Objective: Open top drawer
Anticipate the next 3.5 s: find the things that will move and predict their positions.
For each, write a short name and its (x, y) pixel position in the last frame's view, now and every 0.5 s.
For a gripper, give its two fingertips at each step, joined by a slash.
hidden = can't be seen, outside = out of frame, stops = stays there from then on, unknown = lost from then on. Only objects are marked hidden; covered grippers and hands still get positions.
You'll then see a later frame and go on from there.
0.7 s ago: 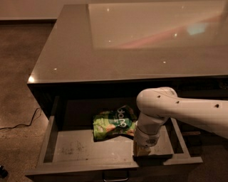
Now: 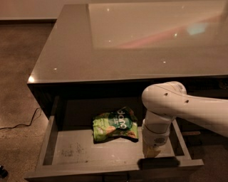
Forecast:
gray drawer: (114, 139) (114, 139) (114, 141) (114, 143) (115, 145) stops
green chip bag: (115, 125) (115, 125) (116, 127) (116, 128) (116, 130) stops
robot gripper: (149, 159)/(145, 152) (152, 159)/(149, 152) (152, 161)/(149, 154) (152, 163)/(148, 156) (151, 165)/(148, 159) stops

